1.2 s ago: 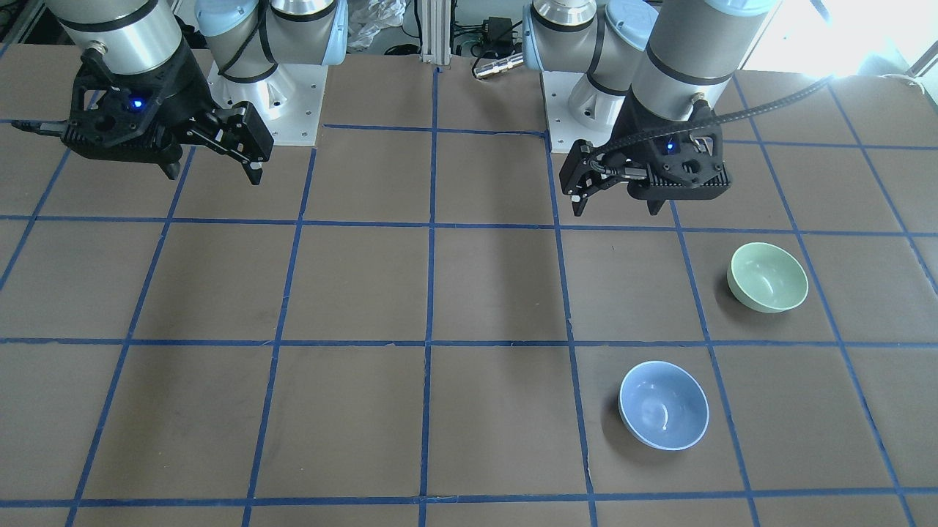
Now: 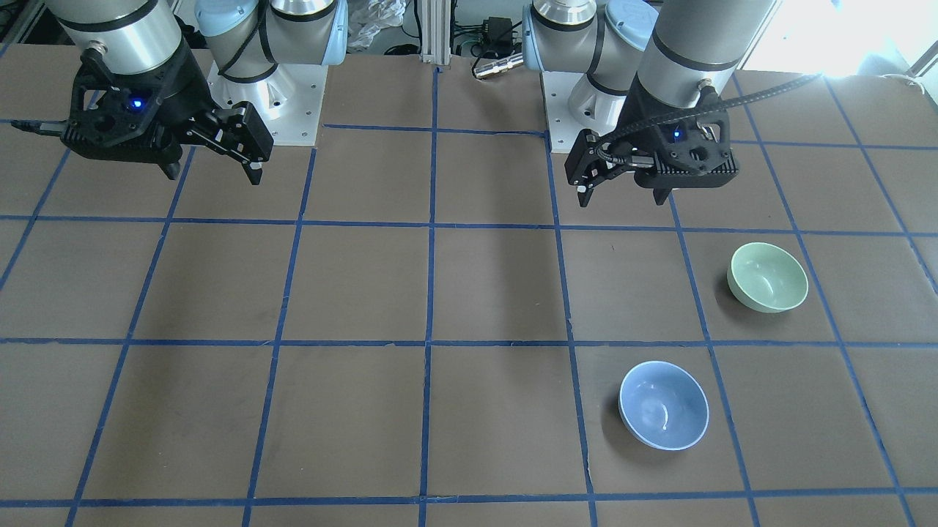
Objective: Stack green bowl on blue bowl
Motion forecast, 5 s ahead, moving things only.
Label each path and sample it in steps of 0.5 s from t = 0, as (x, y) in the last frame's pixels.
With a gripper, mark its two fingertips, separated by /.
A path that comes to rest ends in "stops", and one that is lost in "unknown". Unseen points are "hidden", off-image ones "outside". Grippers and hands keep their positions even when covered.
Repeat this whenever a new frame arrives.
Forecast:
green bowl: (768, 277) (768, 277) (768, 277) (768, 277) (768, 277) (768, 277) (767, 275) (763, 278) (750, 307) (736, 336) (720, 362)
robot's left gripper: (652, 201)/(584, 203) (665, 206)/(597, 206) (762, 219)/(700, 221) (837, 227)/(786, 228) (843, 259)/(796, 257) (820, 275)/(780, 270) (807, 281)/(781, 277) (796, 280)/(794, 280) (808, 296)/(805, 296) (787, 331)/(785, 331) (743, 362)/(741, 363)

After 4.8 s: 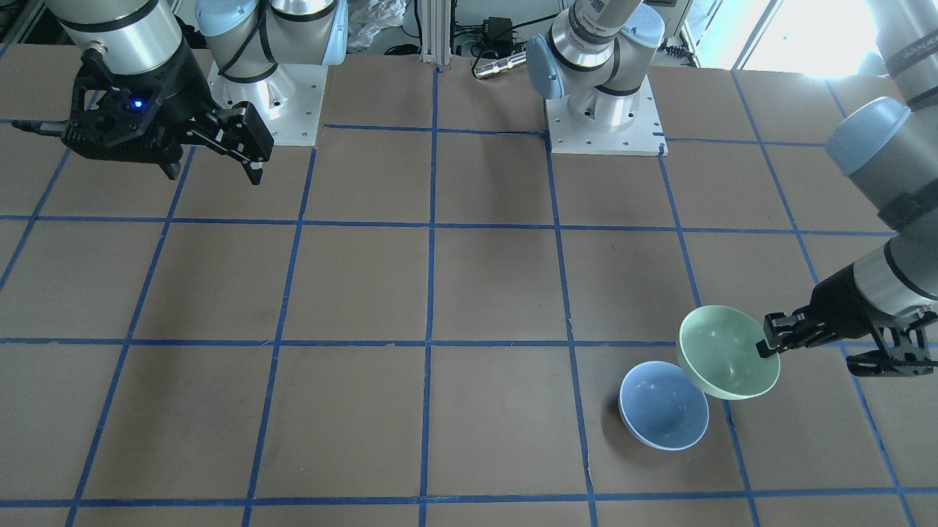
green bowl: (728, 353) (708, 374) (688, 394) (680, 397) (672, 400) stops
robot's left gripper: (762, 351)/(760, 351) (728, 373)/(725, 374) (716, 392)/(714, 392) (707, 394)/(704, 394) (706, 395)/(703, 395) (719, 397)/(693, 400) (712, 365)/(656, 370) (663, 275)/(595, 279) (652, 183)/(580, 183) stops

